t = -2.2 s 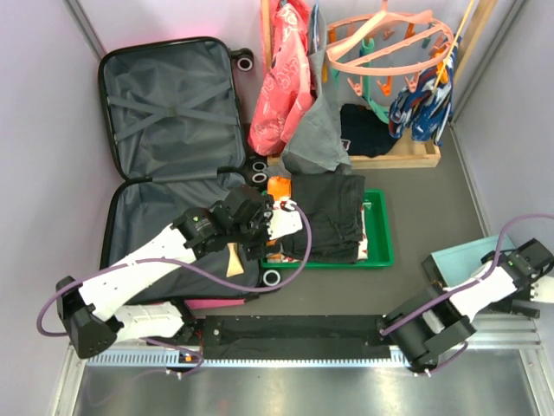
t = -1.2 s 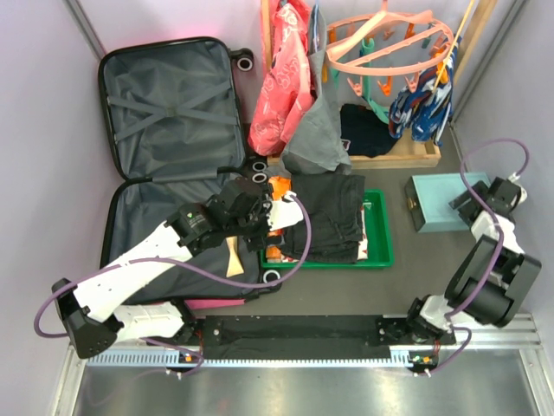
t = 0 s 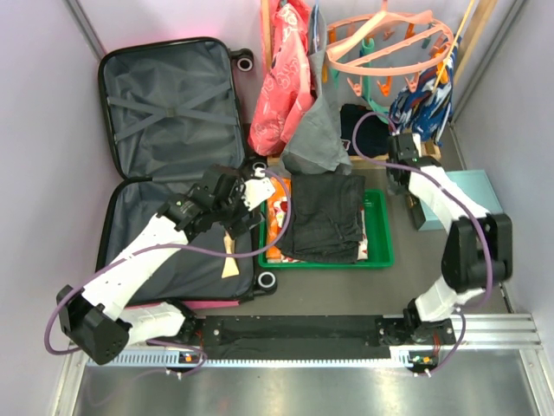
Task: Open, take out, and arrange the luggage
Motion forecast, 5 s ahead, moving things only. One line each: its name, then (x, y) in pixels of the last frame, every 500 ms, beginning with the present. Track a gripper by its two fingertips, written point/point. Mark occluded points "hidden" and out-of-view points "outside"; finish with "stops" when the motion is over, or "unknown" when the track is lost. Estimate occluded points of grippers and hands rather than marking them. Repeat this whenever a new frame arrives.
teal drawer box: (455, 200) (449, 205) (442, 210) (439, 226) (436, 227) (436, 213) (433, 202) (431, 198) (433, 195) stops
robot's left gripper: (231, 198)/(246, 224) (222, 196)/(239, 221) (222, 196)/(239, 221) (222, 193)/(240, 219) (222, 193)/(239, 219) (219, 190)/(236, 215) (215, 184)/(234, 209) (212, 193)/(230, 217) stops
robot's right gripper: (403, 192)/(425, 190) (410, 179)/(417, 179) (399, 194)/(402, 194) (389, 221)/(415, 221) (463, 224)/(478, 250) (467, 205)/(477, 220) (456, 185)/(474, 197) (434, 203)/(454, 215) (408, 236)/(426, 247) (414, 228)/(427, 235) (412, 223)/(426, 231)

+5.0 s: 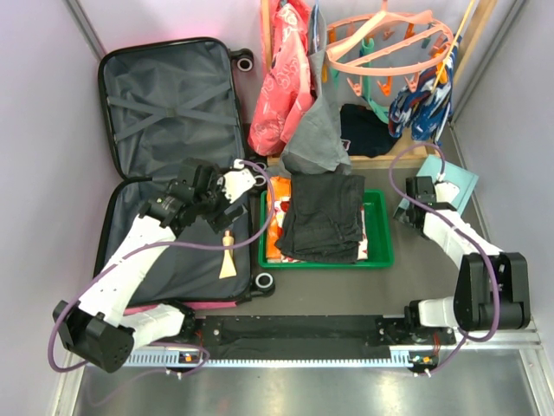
teal drawer box: (435, 193) (435, 194) (437, 197) (437, 200) (437, 202) stops
beige cosmetic tube: (228, 256) (228, 256) (228, 256) (227, 256) (227, 257) (227, 257) (222, 256) (217, 219) (235, 196) (242, 202) (245, 208)
robot's left gripper: (212, 193)/(229, 218) (211, 192)/(228, 218) (212, 188)/(230, 214) (211, 187)/(229, 214) (200, 188)/(220, 213) (207, 230)/(225, 248) (217, 246)/(231, 259) (222, 239)/(222, 239) (236, 190)/(236, 190) (245, 199)/(245, 199) (248, 208)/(248, 208)
robot's right gripper: (413, 223)/(426, 231) (415, 227)/(424, 233) (410, 255)/(417, 260) (413, 229)/(420, 233) (421, 218)/(422, 218) (414, 244)/(415, 244) (410, 242)/(410, 242) (393, 207)/(419, 215) (266, 195)/(294, 178) (231, 200)/(242, 188) (237, 200)/(243, 192)

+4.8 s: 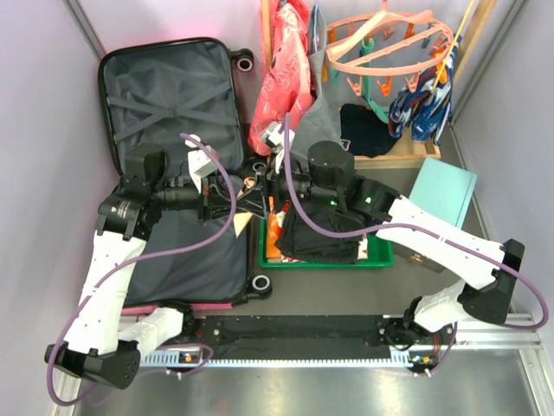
teal drawer box: (437, 205) (437, 205) (437, 205) (437, 205) (437, 205) (437, 205) (437, 204) (437, 201) (438, 196) stops
beige cosmetic tube: (245, 208) (277, 196) (326, 176) hidden (426, 240) (424, 240) (422, 242) hidden hidden hidden hidden
robot's left gripper: (248, 206)/(248, 206) (242, 193)/(249, 219) (212, 185)/(234, 207) (208, 188)/(230, 211) (206, 188)/(229, 210) (206, 187)/(228, 210) (206, 188)/(228, 211) (206, 188)/(228, 212) (205, 189)/(227, 213) (201, 202)/(223, 224) (183, 230)/(209, 247)
robot's right gripper: (234, 201)/(242, 189) (246, 195)/(253, 188) (381, 177)/(393, 176) (425, 209)/(436, 207) (419, 228)/(429, 225) (418, 216)/(435, 215) (418, 234)/(418, 234) (409, 253)/(409, 254) (419, 226)/(420, 226) (418, 215)/(418, 215) (401, 196)/(432, 206)

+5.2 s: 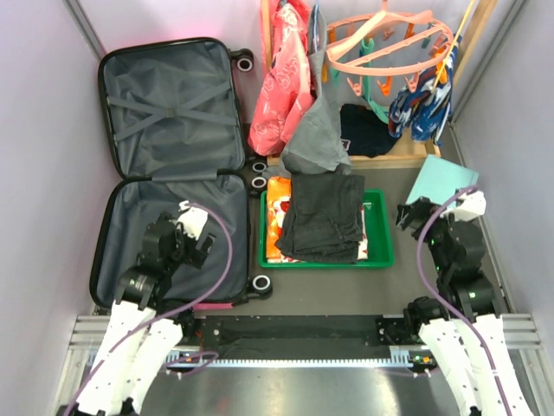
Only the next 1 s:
robot's left gripper: (175, 231)/(204, 245) (162, 230)/(193, 239) (162, 232)/(194, 240)
robot's right gripper: (401, 204)/(432, 213) (409, 213)/(439, 224) (411, 214)/(442, 226)

